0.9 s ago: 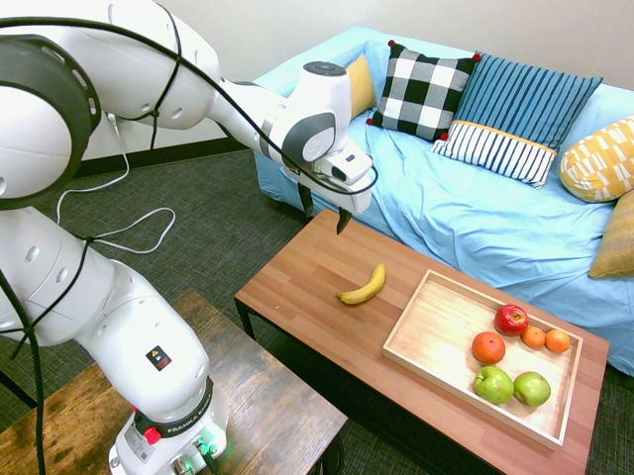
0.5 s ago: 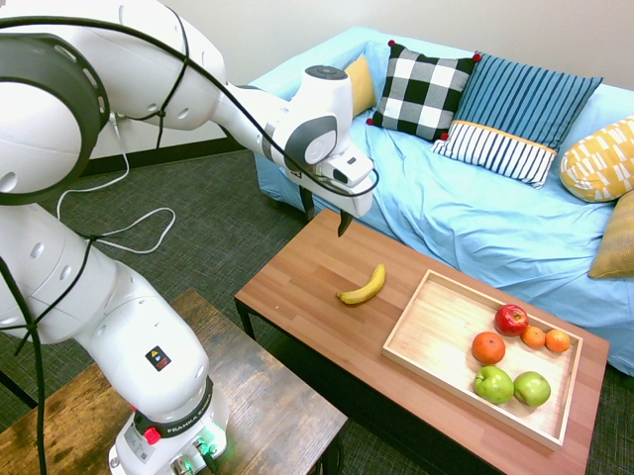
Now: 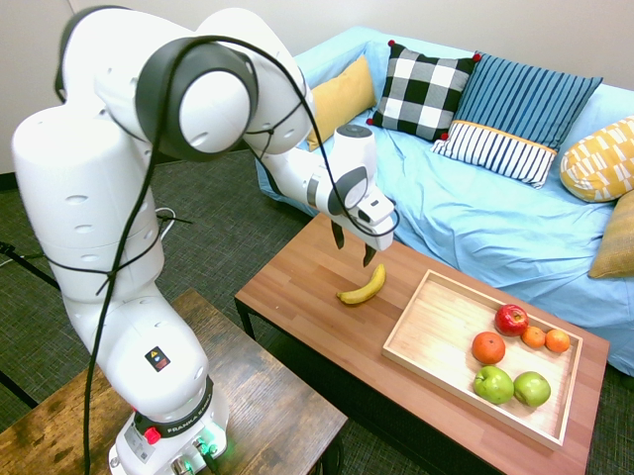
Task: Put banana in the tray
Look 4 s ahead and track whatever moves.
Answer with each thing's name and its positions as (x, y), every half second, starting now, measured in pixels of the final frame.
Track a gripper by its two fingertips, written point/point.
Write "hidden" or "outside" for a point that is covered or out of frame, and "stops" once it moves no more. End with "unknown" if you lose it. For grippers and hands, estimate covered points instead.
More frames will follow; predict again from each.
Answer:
yellow banana: (367, 288) (367, 288) (367, 288) (367, 288) (365, 286) (367, 277) (398, 272) (434, 306) (437, 330)
gripper: (365, 261)/(342, 244) (373, 285)/(353, 268) (377, 295)/(358, 277) (377, 299)/(359, 282) (374, 298)/(361, 285) (374, 284)/(367, 278) (408, 278)/(402, 273) (446, 314)/(440, 308) (449, 339)/(443, 333)

